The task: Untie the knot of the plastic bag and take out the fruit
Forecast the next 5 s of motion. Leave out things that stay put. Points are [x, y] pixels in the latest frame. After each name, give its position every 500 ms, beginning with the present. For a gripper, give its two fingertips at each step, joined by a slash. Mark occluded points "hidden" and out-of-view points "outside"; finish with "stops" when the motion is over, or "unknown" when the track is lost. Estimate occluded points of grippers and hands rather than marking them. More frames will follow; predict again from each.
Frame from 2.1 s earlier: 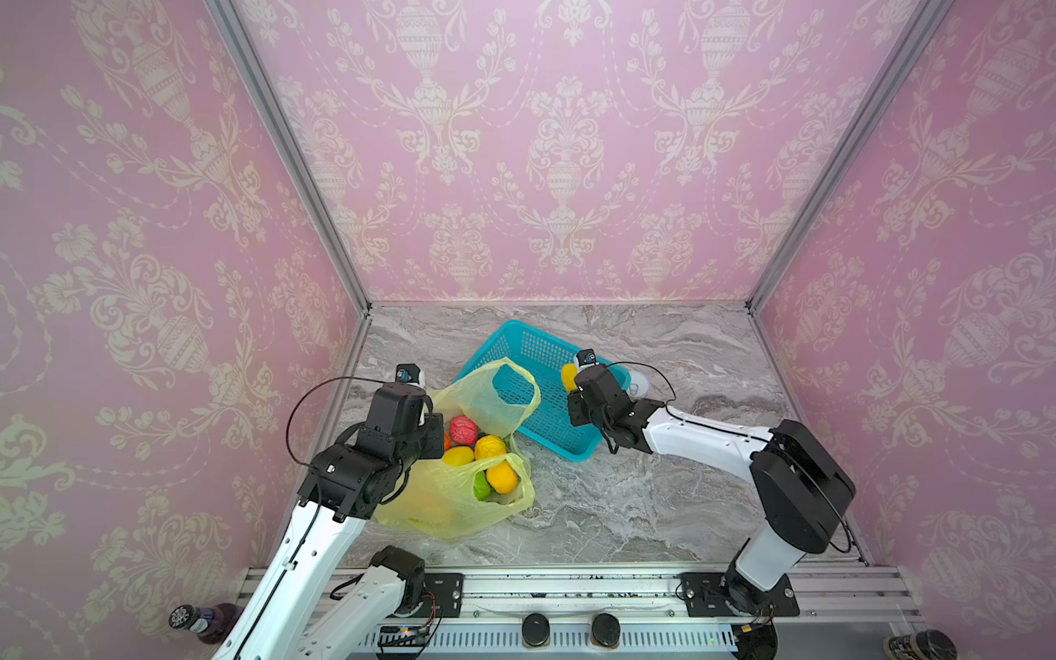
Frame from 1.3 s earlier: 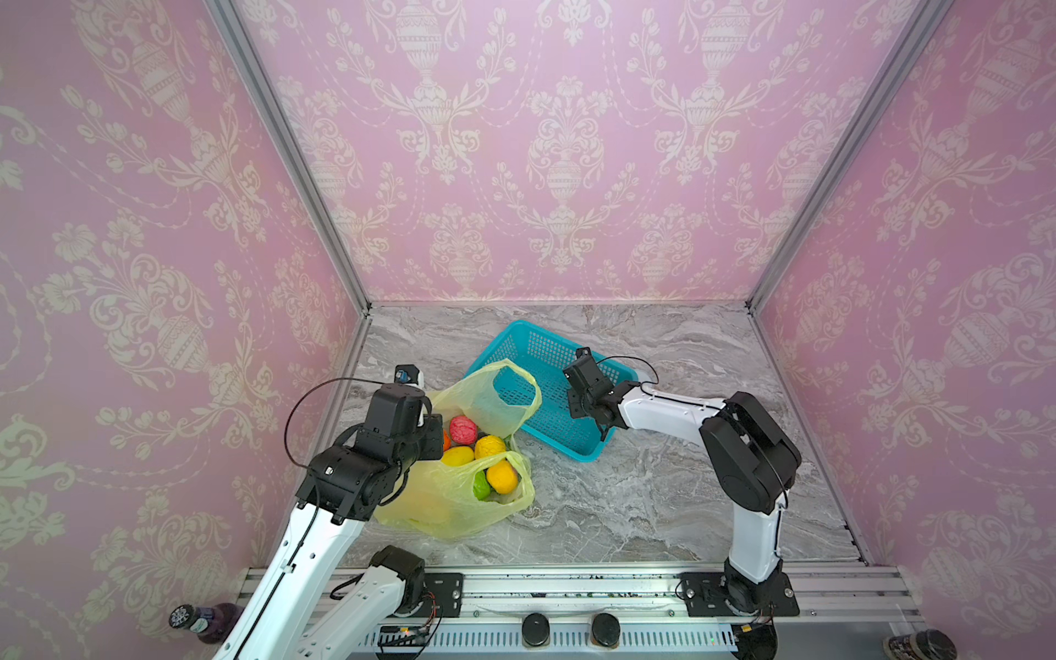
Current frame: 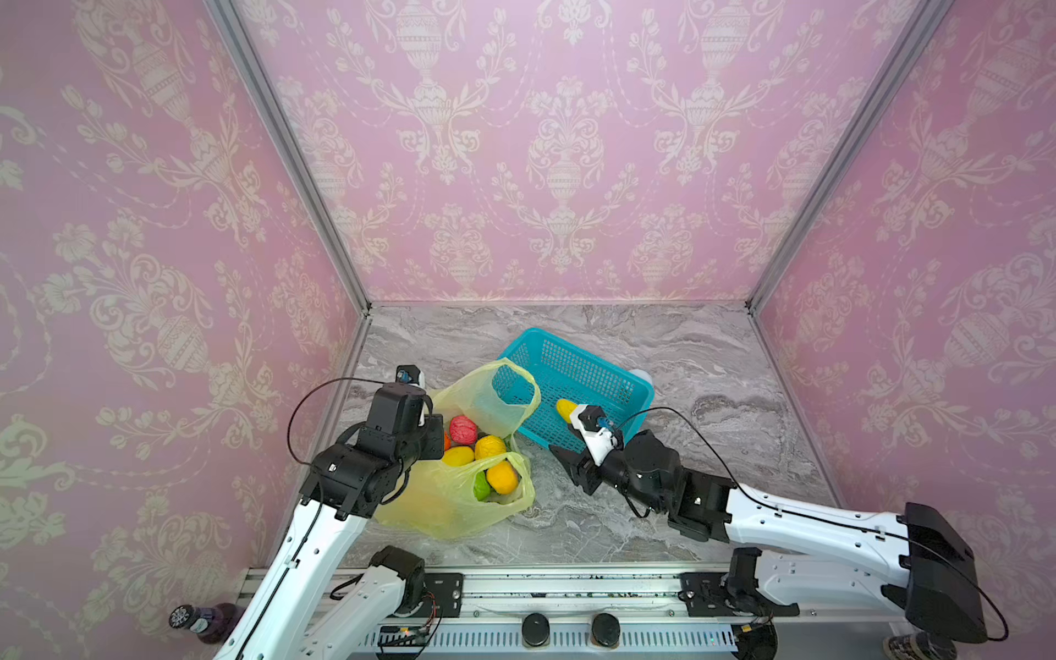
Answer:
green fruit: [483, 485] [481, 485] [477, 485] hidden hidden hidden hidden [548, 422] hidden hidden hidden
robot's right gripper: [550, 446]/[568, 427] [484, 450]/[498, 433] [467, 460]/[485, 441] [452, 478]/[474, 452] [457, 496]/[480, 465] [465, 490]/[482, 468] [462, 451]/[481, 430] [539, 428]/[559, 410] [597, 389]/[622, 383] [581, 386]/[603, 383] [582, 390]/[604, 388]

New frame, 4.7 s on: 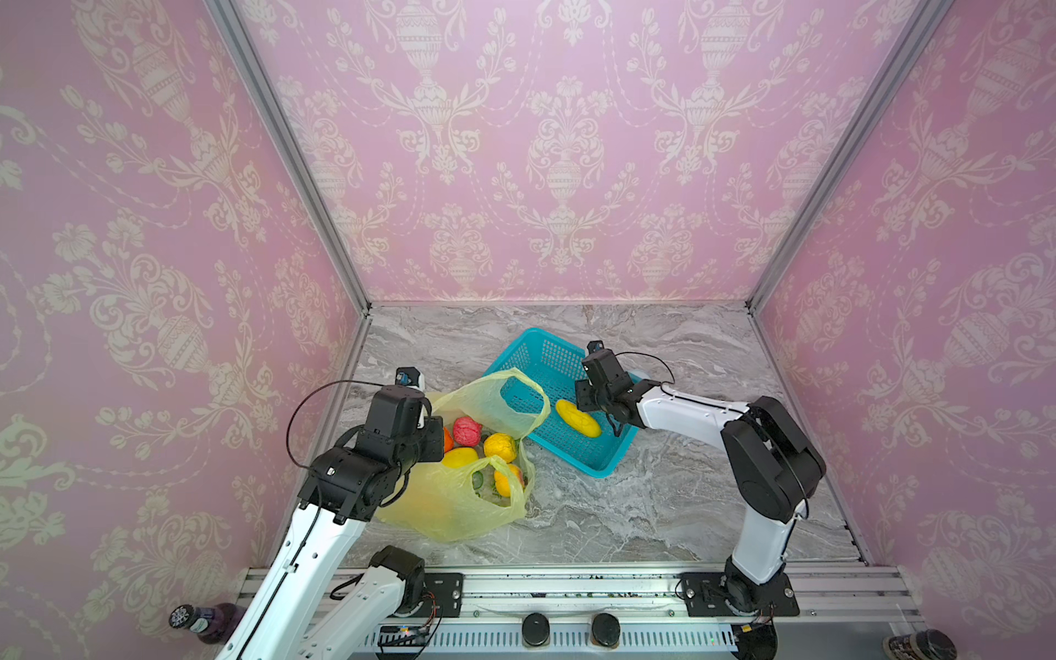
round yellow fruit: [500, 447] [500, 447] [500, 447] [500, 447] [499, 447] [498, 447] hidden hidden [493, 446] [500, 426] [557, 398]
robot's right gripper: [578, 390]/[600, 387] [580, 394]/[610, 391] [584, 395]/[618, 388] [579, 400]/[611, 391] [530, 451]/[545, 433] [498, 450]/[504, 444] [480, 459]/[501, 441] [481, 465]/[505, 447] [487, 467]/[506, 452] [494, 447]/[514, 431] [547, 413]/[569, 401]

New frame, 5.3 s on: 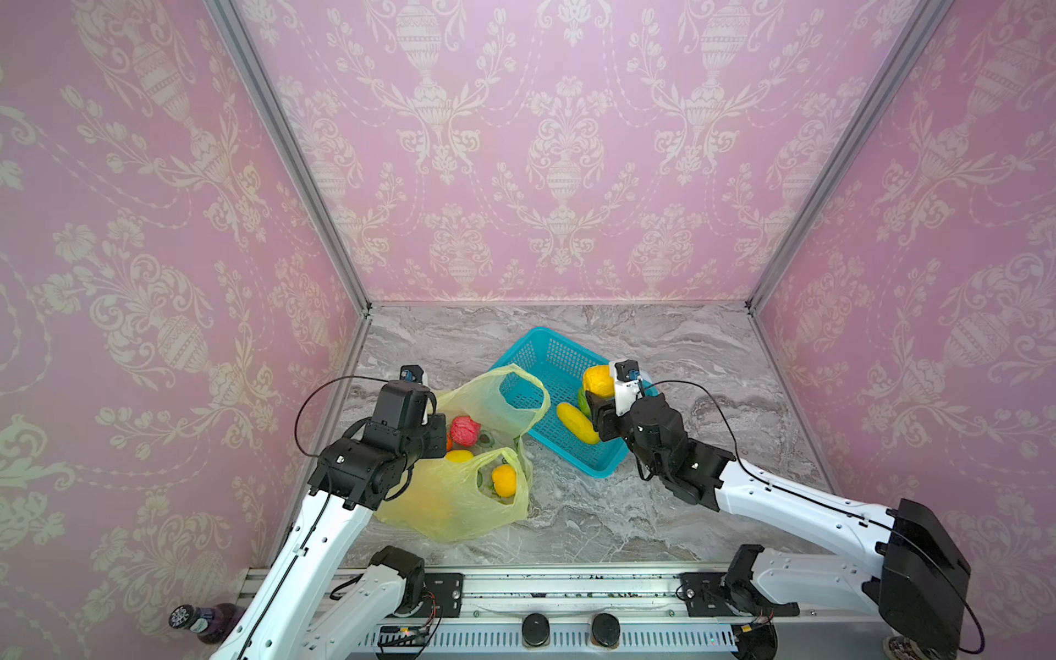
round yellow fruit: [599, 381] [580, 387] [566, 393] [568, 398] stops
robot's right gripper: [587, 393]/[611, 385] [569, 396]/[591, 390] [558, 403]/[579, 397] [558, 407]/[588, 399] [580, 405]/[604, 398] [544, 453]/[559, 433] [503, 446]/[515, 432] [493, 447]/[505, 434] [511, 442]/[515, 436] [488, 448]/[499, 436] [492, 461]/[511, 444]

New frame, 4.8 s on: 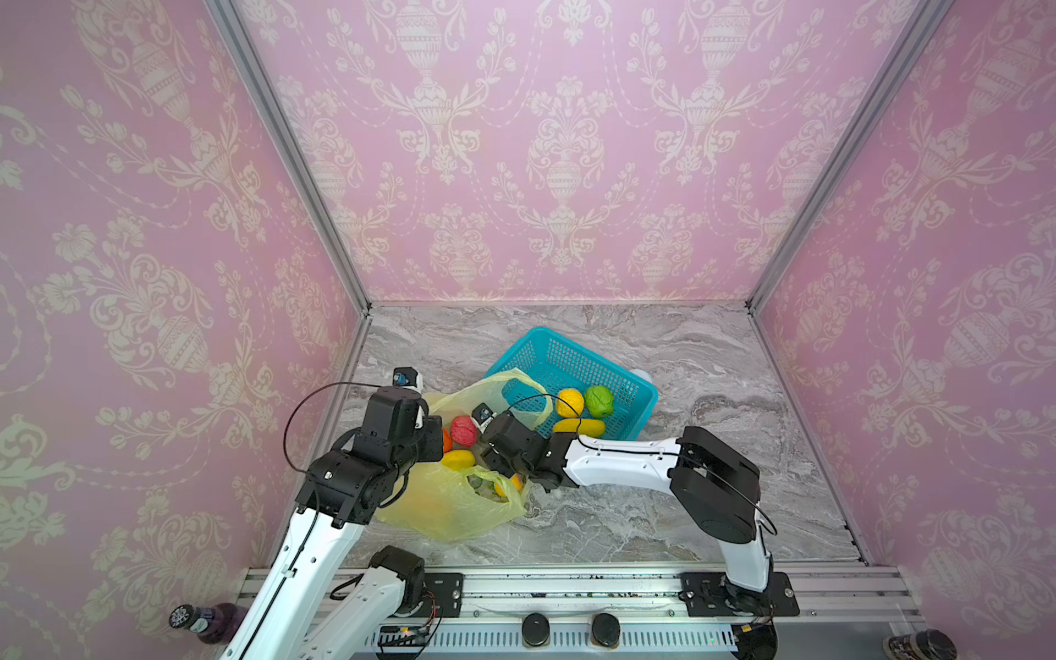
robot's right gripper: [485, 454]/[501, 439] [483, 472]/[506, 451] [486, 470]/[500, 457] [484, 434]/[494, 426] [495, 457]/[509, 447] [491, 471]/[513, 457] [484, 479]/[511, 460] [489, 463]/[505, 451] [503, 433]/[516, 423] [497, 456]/[514, 443] [491, 476]/[517, 454]

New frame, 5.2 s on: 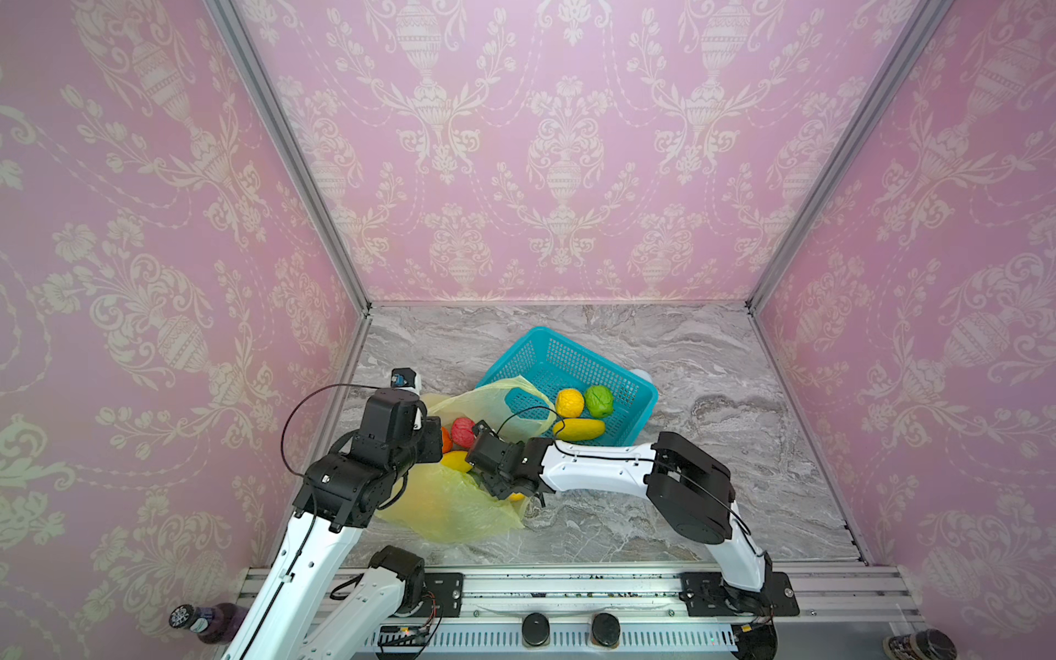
yellow-orange peach: [513, 488] [515, 486] hidden hidden [589, 433] [588, 446] [591, 446] [596, 443] stops
robot's right gripper: [492, 478]/[515, 459] [497, 475]/[512, 463] [506, 437]/[523, 426] [576, 409]/[594, 404] [572, 413]/[588, 410] [566, 411]/[594, 406] [565, 428]/[583, 418] [517, 459]/[527, 447] [479, 457]/[489, 447] [450, 471]/[479, 445] [433, 486]/[462, 462]

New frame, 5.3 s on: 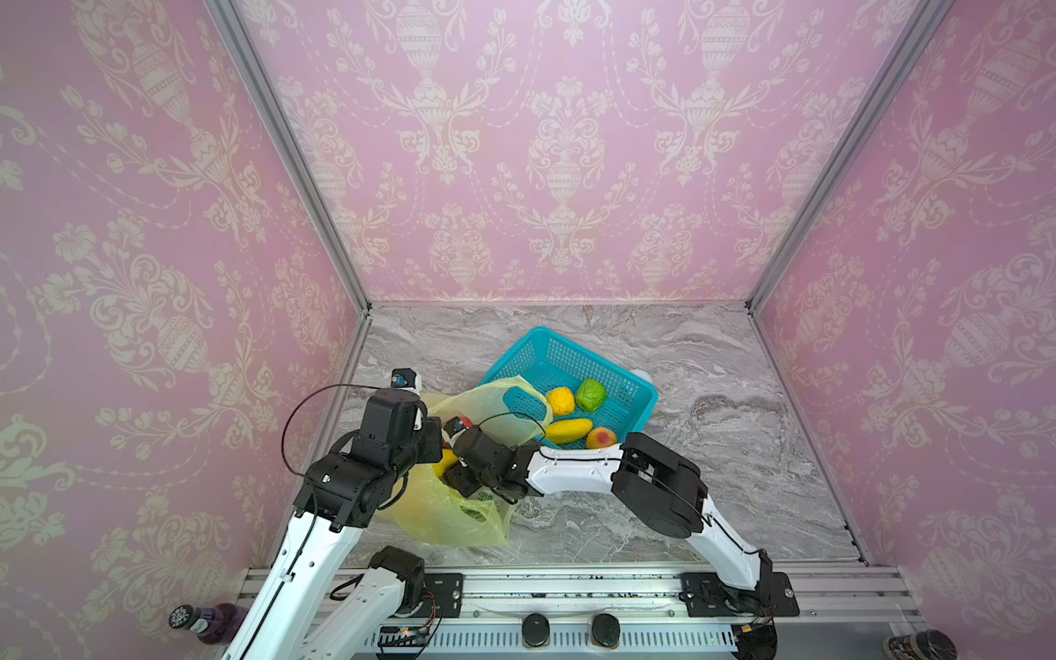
long yellow mango: [446, 464] [444, 461] [442, 459] [441, 460] [454, 458] [450, 462] [448, 464] [446, 465] [448, 462] [459, 454] [467, 449]
robot's left gripper: [427, 425]/[428, 425] [427, 425]/[428, 425] [427, 425]/[428, 425] [428, 425]/[430, 425] [435, 390]/[436, 390] [432, 416]/[433, 416] stops
robot's right gripper: [445, 475]/[463, 463] [468, 459]/[476, 454] [432, 462]/[466, 442] [453, 470]/[470, 458] [493, 469]/[496, 467] [446, 518]/[464, 494] [460, 471]/[482, 451] [424, 475]/[453, 444] [443, 471]/[464, 450] [467, 469]/[478, 458] [478, 468]/[487, 458]

